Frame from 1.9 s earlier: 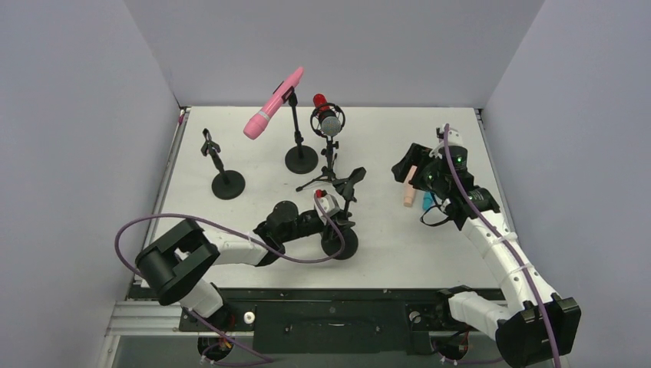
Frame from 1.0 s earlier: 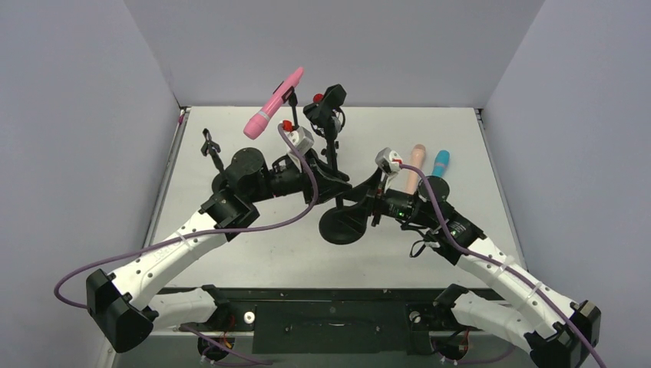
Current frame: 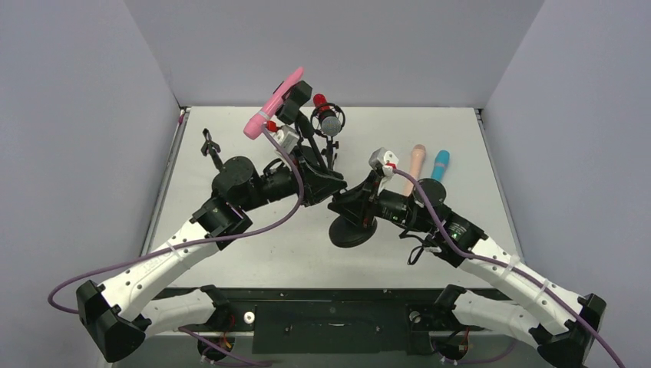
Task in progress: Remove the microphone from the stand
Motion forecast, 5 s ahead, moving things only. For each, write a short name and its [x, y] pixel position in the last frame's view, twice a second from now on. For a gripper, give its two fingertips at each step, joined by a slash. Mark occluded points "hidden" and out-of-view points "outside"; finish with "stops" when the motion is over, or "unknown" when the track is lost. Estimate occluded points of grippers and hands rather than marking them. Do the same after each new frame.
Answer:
black round-base stand with spring clip: [327, 168] [330, 157] [333, 155] [336, 154] [336, 153] [337, 147] [340, 144] [341, 143] [342, 142] [342, 142] [347, 137]
robot's left gripper: [343, 178]/[346, 181] [341, 162]/[346, 164] [329, 153]/[346, 160] [339, 158]/[348, 174] [342, 168]/[342, 171] [343, 158]/[345, 159] [337, 152]/[349, 155] [337, 148]/[348, 161] [346, 156]/[345, 168] [349, 162]/[348, 165] [351, 152]/[355, 153]
robot's right gripper: [330, 203]/[331, 201] [332, 187]/[336, 186] [338, 188]/[340, 186] [329, 195]/[330, 192] [328, 196]/[329, 194] [333, 184]/[336, 182] [342, 176]/[344, 174] [336, 181]/[337, 179] [334, 185]/[335, 183] [335, 185]/[336, 183] [343, 171]/[346, 169]

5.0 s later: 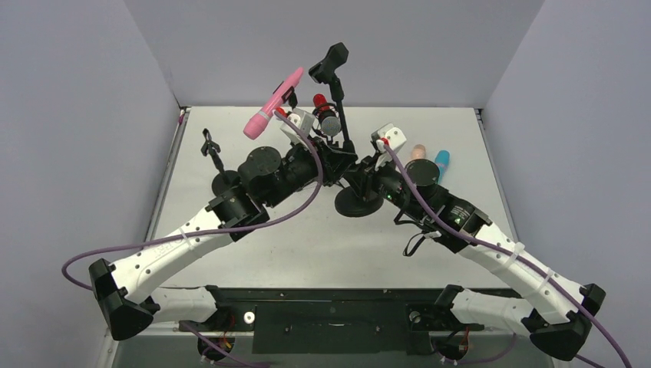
black round-base stand with spring clip: [347, 136] [350, 135] [342, 138] [339, 141] [343, 138] [343, 140] [342, 157] [351, 191] [356, 221] [341, 225] [301, 214]
robot's left gripper: [351, 152]/[355, 153] [330, 137]/[347, 148] [348, 150]/[348, 164] [345, 157]/[343, 164] [349, 150]/[350, 152] [348, 149]/[351, 150] [345, 164]/[349, 166] [357, 197]/[360, 200] [359, 214]/[362, 217] [351, 218]/[354, 221] [300, 201]/[305, 203]
robot's right gripper: [344, 171]/[346, 169] [343, 173]/[345, 171] [333, 181]/[334, 179] [332, 186]/[332, 184] [334, 176]/[336, 174] [339, 172]/[344, 169] [349, 186]/[367, 174] [386, 171]/[409, 169] [398, 166]/[420, 169] [388, 168]/[411, 170] [383, 166]/[405, 168]

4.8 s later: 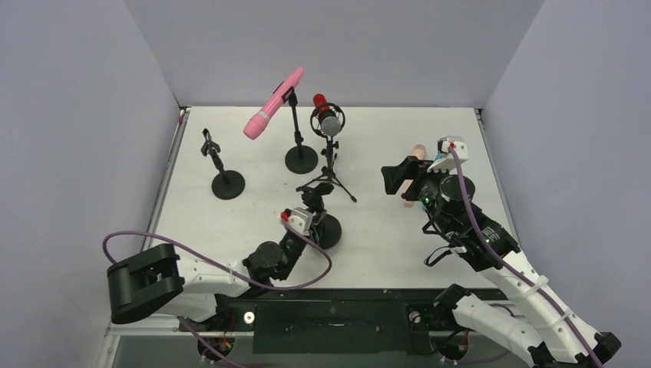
black round-base stand with spring clip: [320, 218] [261, 207] [215, 206] [193, 203] stops
robot's left gripper: [321, 207]/[325, 209] [252, 193]/[256, 192] [206, 197]/[209, 195] [175, 201]/[178, 198] [173, 193]/[176, 190] [163, 192]/[181, 172] [155, 205]/[175, 180] [144, 204]/[165, 177] [137, 190]/[164, 164] [197, 108]/[235, 103] [265, 79]/[296, 89]
robot's right gripper: [385, 168]/[407, 169] [379, 163]/[400, 164] [375, 161]/[395, 161] [368, 164]/[388, 163] [366, 166]/[386, 165] [368, 166]/[388, 165] [367, 166]/[388, 165] [366, 166]/[387, 165] [366, 166]/[387, 165] [366, 168]/[386, 166] [369, 174]/[390, 172]

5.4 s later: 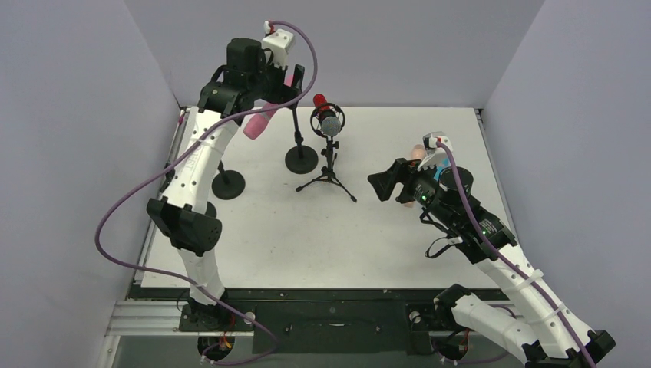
pink microphone: [273, 105] [274, 105] [275, 106] [274, 109] [259, 105] [259, 124] [274, 162] [290, 182] [326, 183] [332, 182] [335, 183]
black round-base stand with cradle holder: [298, 133] [298, 133] [298, 133] [293, 135] [278, 133] [276, 146] [287, 180] [309, 197] [331, 196] stops
robot's left gripper: [275, 83]/[301, 94] [284, 94]/[301, 102] [285, 92]/[295, 96] [281, 92]/[291, 96] [267, 82]/[278, 87] [261, 95]/[274, 98] [271, 132]/[284, 133] [280, 156]/[293, 155] [309, 162]/[321, 159] [315, 162]/[327, 159] [320, 160]/[339, 156]
robot's right gripper: [371, 176]/[391, 174] [371, 178]/[391, 176] [370, 178]/[391, 176] [368, 179]/[389, 176] [366, 178]/[387, 176] [364, 177]/[385, 175] [366, 176]/[387, 174] [385, 171]/[407, 172] [396, 169]/[419, 173] stops

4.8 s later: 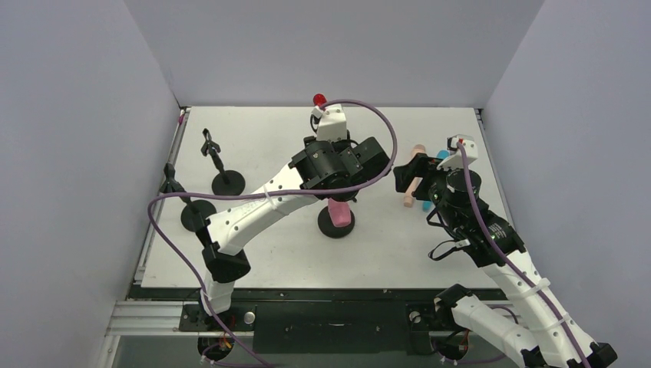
pink microphone: [334, 181] [338, 188] [338, 188] [338, 188] [338, 188] [340, 187] [346, 184] [367, 182] [376, 186] [372, 185] [368, 185]
black round-base stand with cradle holder: [335, 197] [335, 198] [335, 198] [335, 198] [335, 198] [336, 199] [338, 200] [347, 203] [343, 211] [338, 211] [336, 211]
robot's left gripper: [319, 161]/[332, 158] [321, 158]/[347, 153] [321, 152]/[358, 149] [283, 131]/[322, 127] [240, 138]/[273, 133] [254, 147]/[284, 145] [260, 147]/[290, 148] [294, 148]/[313, 167] [332, 173]/[342, 198] [349, 172]/[359, 187] [354, 171]/[355, 172]
robot's right gripper: [396, 169]/[420, 173] [394, 170]/[417, 173] [388, 169]/[410, 170] [353, 177]/[376, 170] [322, 192]/[348, 181] [323, 191]/[344, 182] [331, 189]/[340, 185] [355, 187]/[364, 183] [361, 192]/[369, 188] [356, 191]/[364, 187] [353, 191]/[360, 186]

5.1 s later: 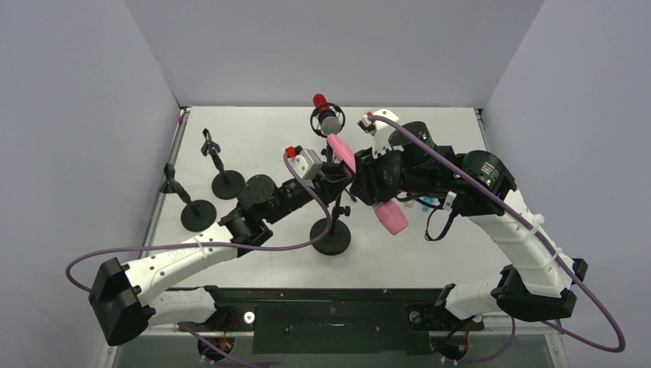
pink microphone: [367, 185] [357, 180] [359, 188] [384, 203] [392, 196] [390, 192] [389, 187] [395, 171] [391, 158] [391, 162] [389, 169]
black round-base stand with cradle holder: [336, 211] [327, 210] [312, 203] [303, 195] [317, 213] [321, 219] [324, 225] stops
robot's left gripper: [353, 169]/[356, 173] [337, 162]/[340, 165] [327, 160]/[330, 163] [300, 146]/[304, 148] [329, 171]/[332, 174] [320, 176]/[332, 185] [308, 176]/[333, 195] [313, 188]/[332, 215] [289, 192]/[312, 216] [261, 196]/[287, 213] [264, 198]/[290, 215]
robot's right gripper: [352, 191]/[360, 186] [340, 183]/[347, 179] [337, 189]/[345, 184] [370, 210]/[377, 205] [377, 196]/[385, 192] [373, 194]/[381, 190] [372, 190]/[380, 186] [382, 170]/[391, 169] [382, 152]/[390, 153] [384, 158]/[391, 159] [386, 167]/[393, 168]

